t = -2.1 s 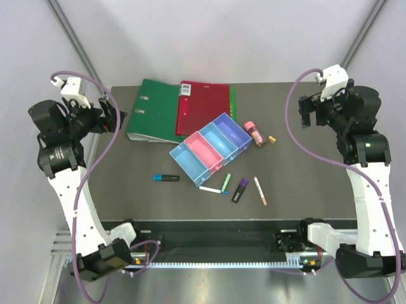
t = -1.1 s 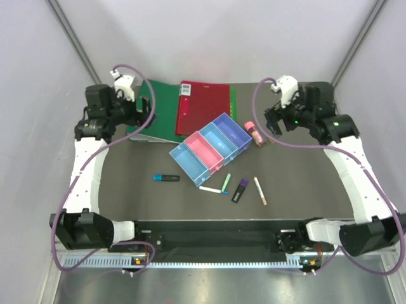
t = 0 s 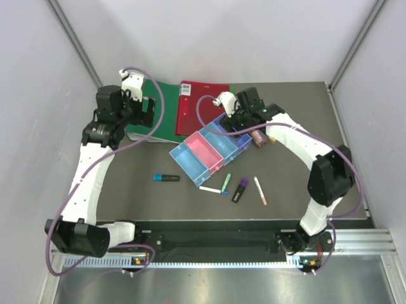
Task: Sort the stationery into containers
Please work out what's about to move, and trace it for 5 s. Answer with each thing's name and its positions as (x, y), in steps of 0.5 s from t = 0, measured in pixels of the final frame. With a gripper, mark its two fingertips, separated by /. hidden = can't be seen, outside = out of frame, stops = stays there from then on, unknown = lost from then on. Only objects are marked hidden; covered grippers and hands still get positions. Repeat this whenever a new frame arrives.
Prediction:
blue, pink and purple organizer tray: (211, 149) (211, 149) (212, 150) (213, 154) (213, 158) (214, 163) (214, 167) stops
white marker with blue cap: (214, 191) (214, 191) (217, 193) (220, 195) (220, 198) (220, 200) stops
mint green highlighter: (226, 182) (226, 182) (228, 183) (231, 184) (233, 185) (234, 185) stops
robot's left gripper: (130, 106)/(154, 113) (128, 110)/(152, 118) (128, 111)/(152, 119) (129, 109)/(152, 118) (130, 108)/(153, 118) (131, 108)/(154, 118) (133, 110)/(155, 119) (133, 107)/(155, 117) (134, 107)/(155, 118) (134, 110)/(155, 121) (133, 110)/(154, 121)
robot's right gripper: (230, 135)/(239, 123) (225, 139)/(232, 130) (226, 138)/(227, 138) (227, 144)/(227, 144) (228, 153)/(228, 153) (227, 159)/(235, 149) (227, 106)/(229, 105) (240, 106)/(241, 106) (238, 109)/(238, 109) (236, 112)/(236, 112) (234, 116)/(235, 116)

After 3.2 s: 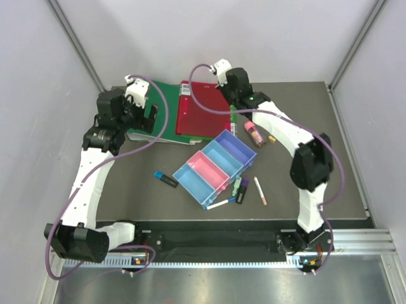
red folder: (203, 110) (201, 109) (199, 109) (198, 109) (196, 109) (194, 109) (192, 108) (190, 108) (188, 108) (187, 108) (185, 108)
light green folder: (209, 113) (207, 113) (205, 112) (203, 112) (201, 112) (199, 112) (197, 112) (194, 112) (192, 112) (190, 111) (188, 111)
robot's left gripper: (133, 108)/(155, 118) (133, 107)/(155, 117) (133, 108)/(155, 119) (134, 110)/(155, 121) (129, 109)/(151, 120) (116, 111)/(141, 121) (116, 112)/(140, 122) (120, 112)/(144, 122) stops
robot's right gripper: (231, 92)/(231, 92) (240, 108)/(240, 107) (237, 110)/(237, 110) (236, 115)/(237, 115) (229, 117)/(229, 117) (210, 120)/(210, 119) (221, 114)/(222, 114) (231, 119)/(231, 119) (219, 125)/(219, 125) (232, 114)/(232, 114) (230, 118)/(231, 118)

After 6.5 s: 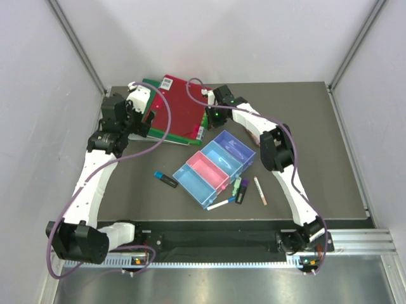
green ring binder: (164, 113) (159, 113) (153, 113) (148, 113) (142, 113) (137, 113) (132, 112) (126, 112) (121, 112) (117, 112) (117, 112)
red folder: (180, 107) (172, 107) (165, 107) (158, 106) (151, 106) (143, 106) (136, 106) (129, 105) (122, 105) stops
light green folder: (182, 111) (175, 111) (168, 111) (161, 111) (155, 111) (148, 110) (141, 110) (134, 110) (127, 110) stops
robot's left gripper: (123, 112)/(146, 122) (135, 107)/(156, 118) (172, 99)/(187, 110) (205, 114)/(216, 128) (197, 107)/(208, 121) (176, 101)/(189, 114) (157, 104)/(171, 115) (134, 105)/(149, 115) (134, 105)/(149, 114) (134, 109)/(149, 119) (135, 110)/(151, 120)
robot's right gripper: (209, 129)/(209, 129) (219, 109)/(234, 104) (240, 94)/(261, 85) (254, 91)/(276, 82) (251, 92)/(273, 83) (250, 91)/(272, 83) (249, 92)/(271, 84) (249, 91)/(271, 84) stops

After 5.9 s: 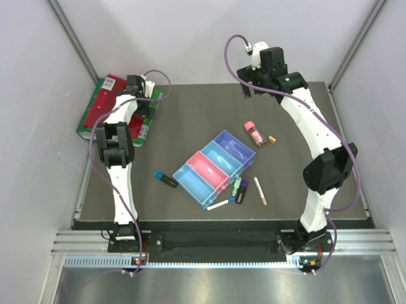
blue, pink and purple organizer tray: (214, 169) (214, 169) (214, 169) (214, 169) (214, 169) (214, 165) (212, 158) (207, 146) (211, 133) (214, 129) (214, 129)
robot's left gripper: (133, 113)/(150, 119) (138, 108)/(155, 114) (120, 97)/(142, 105) (95, 111)/(122, 121) (93, 116)/(120, 126) (91, 112)/(118, 122) (91, 111)/(118, 121) (92, 112)/(119, 123) (97, 114)/(122, 125) (100, 114)/(125, 125) (101, 112)/(126, 123)
robot's right gripper: (245, 90)/(267, 81) (245, 95)/(267, 84) (231, 133)/(243, 115) (221, 155)/(229, 137) (213, 164)/(219, 149) (212, 165)/(215, 160) (208, 154)/(208, 154) (204, 140)/(205, 140) (210, 127)/(211, 127) (214, 123)/(215, 123) (206, 123)/(219, 122)

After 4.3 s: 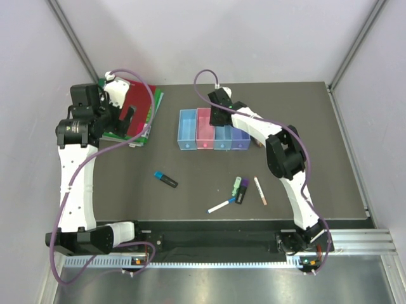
robot's left gripper: (100, 114)/(125, 125) (101, 113)/(126, 124) (103, 112)/(129, 123) (106, 122)/(131, 133) (113, 127)/(136, 138) (130, 134)/(149, 149) (143, 137)/(158, 154) (144, 134)/(160, 152) (149, 134)/(164, 153) stops
robot's right gripper: (214, 123)/(214, 123) (209, 122)/(218, 123) (209, 115)/(224, 110) (270, 114)/(285, 104) (277, 143)/(288, 135) (275, 143)/(284, 136) (272, 140)/(281, 134) (273, 140)/(274, 140) (276, 127)/(276, 126) (249, 119)/(250, 118) (244, 121)/(244, 121)

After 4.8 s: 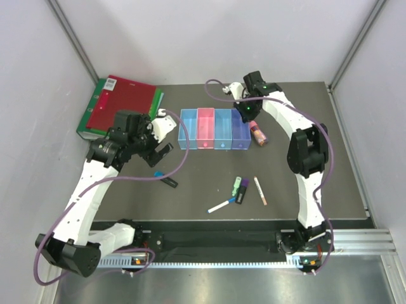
mint green highlighter: (237, 186) (237, 186) (237, 186) (237, 186) (237, 186) (236, 186) (234, 186) (231, 185) (227, 184) (223, 186) (219, 186)
robot's left gripper: (148, 136)/(163, 155) (149, 138)/(163, 157) (164, 137)/(175, 157) (195, 145)/(208, 163) (215, 156)/(229, 172) (225, 168)/(239, 182) (226, 173)/(240, 187) (226, 170)/(238, 183) (224, 171)/(233, 181) (219, 173)/(229, 186) (215, 181)/(222, 191)
robot's right gripper: (245, 121)/(245, 121) (239, 122)/(246, 115) (244, 118)/(256, 105) (279, 109)/(298, 98) (286, 106)/(307, 95) (293, 108)/(315, 98) (292, 109)/(313, 99) (291, 109)/(312, 99) (292, 103)/(313, 94) (292, 100)/(314, 90) (293, 98)/(315, 88)

